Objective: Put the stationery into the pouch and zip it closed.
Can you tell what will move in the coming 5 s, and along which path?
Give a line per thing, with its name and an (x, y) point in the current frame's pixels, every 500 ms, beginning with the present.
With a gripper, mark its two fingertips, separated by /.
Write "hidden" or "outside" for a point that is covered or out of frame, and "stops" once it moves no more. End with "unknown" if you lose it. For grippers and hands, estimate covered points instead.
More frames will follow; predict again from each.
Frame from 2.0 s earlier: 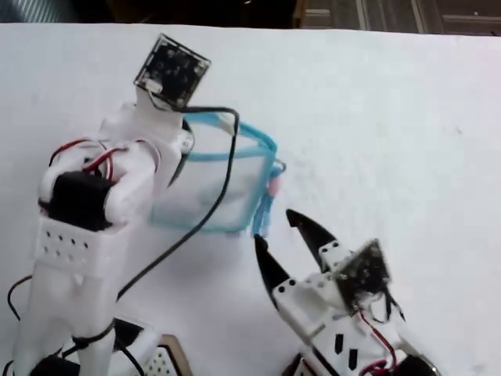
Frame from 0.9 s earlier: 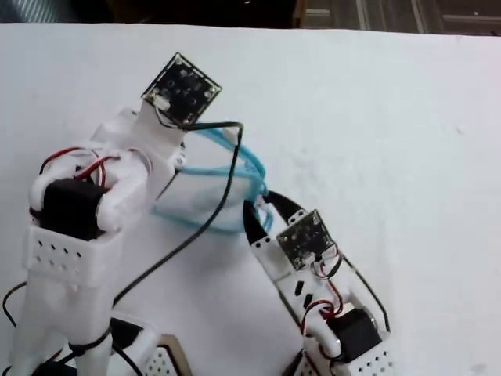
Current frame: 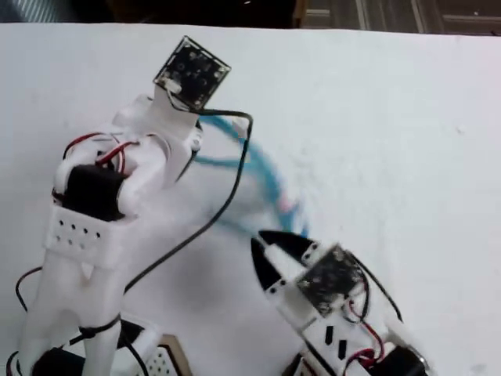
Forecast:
clear pouch with blue zipper: (230, 177) (240, 147) (264, 193) (281, 231) (270, 244) (258, 257) stops
left gripper: (180, 122)/(186, 127) (174, 110)/(198, 114) (179, 116)/(205, 125) (180, 126)/(208, 139) (164, 147)/(201, 165) (149, 169)/(193, 190) (186, 187)/(229, 209) (236, 205)/(276, 226) (253, 205)/(291, 223) (249, 195)/(283, 206) (244, 184)/(273, 190)
right gripper: (253, 238)/(260, 231) (277, 226)/(299, 208) (327, 219)/(355, 210) (361, 215)/(392, 212) (331, 219)/(356, 213) (300, 224)/(320, 214) (342, 241)/(360, 236) (402, 261)/(419, 264) (424, 271)/(441, 277) (422, 272)/(439, 279) (422, 275)/(439, 280)

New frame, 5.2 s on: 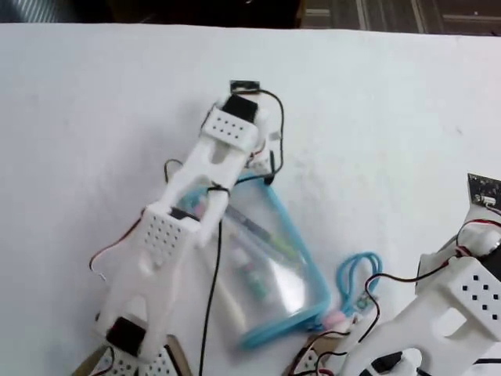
clear pouch with blue zipper: (257, 260) (257, 260) (257, 260) (257, 260) (256, 245) (249, 216) (239, 205) (238, 202) (225, 195) (212, 190) (212, 190)
left gripper: (242, 180)/(268, 184) (277, 209)/(301, 218) (313, 239)/(334, 253) (334, 246)/(349, 259) (303, 193)/(312, 199) (242, 127)/(250, 131) (216, 112)/(224, 116) (211, 112)/(219, 115) (198, 98)/(213, 102) (185, 86)/(209, 90) (189, 93)/(215, 97)
right gripper: (423, 276)/(440, 281) outside outside outside outside outside (363, 214)/(387, 218) (343, 200)/(368, 200) (344, 179)/(369, 179) (353, 171)/(379, 173) (354, 192)/(382, 193)

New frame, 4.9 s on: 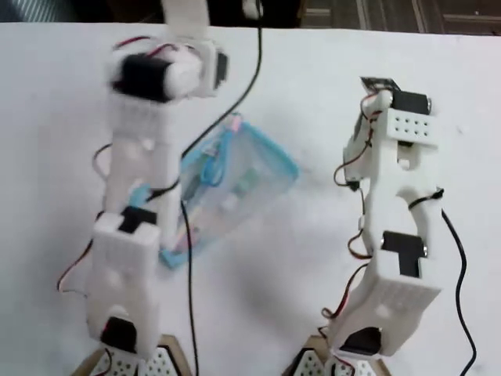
clear pouch with blue zipper: (212, 190) (212, 190) (212, 190) (212, 192) (212, 192) (210, 190) (205, 190) (204, 190) (198, 193) (180, 202) (159, 213)
left gripper: (182, 86)/(208, 90) (215, 120)/(243, 125) (222, 132)/(250, 140) (227, 134)/(236, 138) (225, 124)/(233, 127) (219, 106)/(230, 110) (212, 102)/(232, 106) (150, 136)/(174, 141) (107, 195)/(130, 202) (94, 213)/(111, 217) (85, 219)/(96, 220)
right gripper: (353, 189)/(380, 190) (357, 204)/(389, 204) (352, 204)/(385, 201) (352, 204)/(385, 201) (351, 205)/(385, 203) (351, 209)/(384, 207) (354, 205)/(387, 204) (311, 160)/(339, 159) (291, 164)/(312, 160) (256, 184)/(275, 179) (216, 204)/(233, 199)

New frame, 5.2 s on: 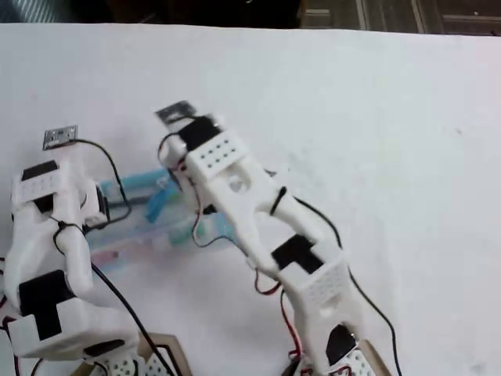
clear pouch with blue zipper: (150, 217) (150, 217) (149, 217) (149, 217) (149, 217) (149, 217) (149, 217) (149, 217) (171, 171) (192, 125) (234, 134)
left gripper: (82, 222)/(91, 222) (108, 183)/(130, 184) (132, 156)/(162, 161) (152, 148)/(182, 158) (172, 141)/(203, 155) (180, 144)/(206, 157) (181, 154)/(198, 164) (182, 164)/(190, 170) (186, 122)/(195, 127) (191, 80)/(200, 85) (192, 79)/(205, 83)
right gripper: (200, 211)/(217, 207) (288, 190)/(307, 189) (345, 179)/(366, 180) (356, 184)/(377, 185) (367, 188)/(388, 190) (372, 190)/(392, 192) (372, 190)/(392, 192) (372, 190)/(392, 192) (362, 175)/(384, 176) (353, 160)/(376, 161) (362, 136)/(384, 136)

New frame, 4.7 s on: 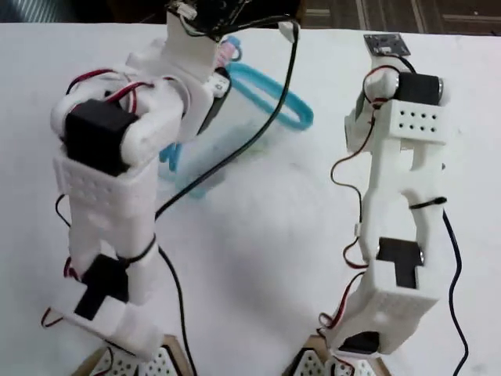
clear pouch with blue zipper: (230, 128) (236, 138) (215, 131) (203, 130) (197, 149) (181, 166) (167, 165) (162, 162) (162, 152) (160, 152) (157, 153)
left gripper: (207, 67)/(219, 71) (182, 86)/(196, 91) (166, 83)/(180, 87) (149, 92)/(164, 96) (130, 118)/(148, 124) (111, 127)/(131, 132) (100, 102)/(122, 107) (101, 78)/(125, 83) (102, 68)/(127, 73) stops
right gripper: (356, 149)/(378, 150) (366, 128)/(388, 128) (306, 147)/(330, 138) (276, 133)/(303, 124) (273, 105)/(299, 100) (243, 131)/(266, 122) (232, 147)/(255, 138) (212, 160)/(237, 150) (186, 174)/(202, 159) (159, 182)/(174, 165) (132, 189)/(147, 171)

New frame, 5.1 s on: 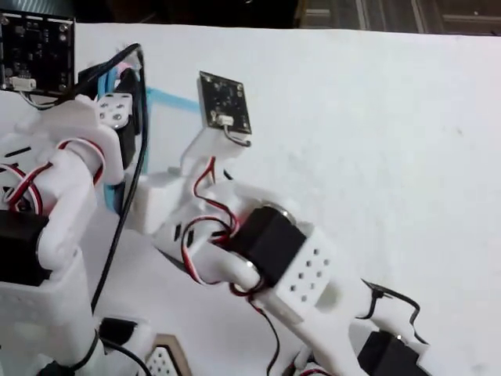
clear pouch with blue zipper: (157, 154) (155, 149) (146, 129) (130, 124) (114, 119) (99, 114) (84, 112) (83, 114) (98, 122) (116, 131) (135, 141)
left gripper: (103, 65)/(128, 70) (103, 62)/(128, 67) (102, 60)/(126, 65) (102, 83)/(123, 87) (102, 106)/(119, 109) (102, 128)/(117, 131) (102, 148)/(117, 150) (107, 154)/(121, 157) (91, 142)/(108, 145) (70, 126)/(91, 128) (49, 110)/(73, 111)
right gripper: (126, 190)/(142, 172) (130, 168)/(144, 154) (137, 140)/(146, 130) (129, 127)/(137, 119) (120, 114)/(127, 107) (112, 105)/(118, 98) (101, 107)/(108, 101) (100, 109)/(106, 103) (111, 115)/(118, 109) (126, 122)/(133, 115) (140, 129)/(147, 122)

